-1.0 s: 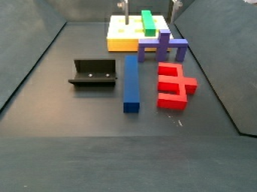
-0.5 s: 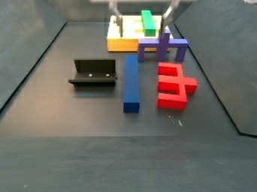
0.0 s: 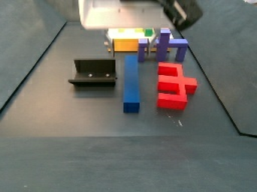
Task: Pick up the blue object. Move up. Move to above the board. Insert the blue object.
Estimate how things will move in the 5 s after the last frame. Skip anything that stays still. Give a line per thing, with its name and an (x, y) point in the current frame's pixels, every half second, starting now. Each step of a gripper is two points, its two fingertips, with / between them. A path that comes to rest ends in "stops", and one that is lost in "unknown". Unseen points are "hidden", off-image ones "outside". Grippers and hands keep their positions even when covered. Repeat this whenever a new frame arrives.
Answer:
long blue bar: (131, 83) (131, 83) (131, 83) (134, 83) (136, 83) (137, 81) (137, 73) (140, 38) (145, 0) hidden hidden
gripper: (113, 56)/(146, 56) (118, 71)/(147, 72) (117, 75)/(146, 76) (127, 75)/(140, 75) (127, 75)/(140, 75) (129, 77)/(142, 77) (126, 69)/(140, 69) (128, 28)/(145, 29) outside outside outside

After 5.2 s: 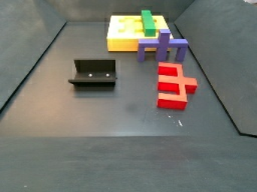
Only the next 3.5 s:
long blue bar: hidden hidden (131, 0) (128, 8) (129, 12) (129, 18) (129, 20) (130, 22)
gripper: outside outside outside (123, 3)/(133, 3) (123, 8)/(133, 8) (123, 14)/(133, 13) (124, 16)/(133, 15) (124, 18)/(133, 17)

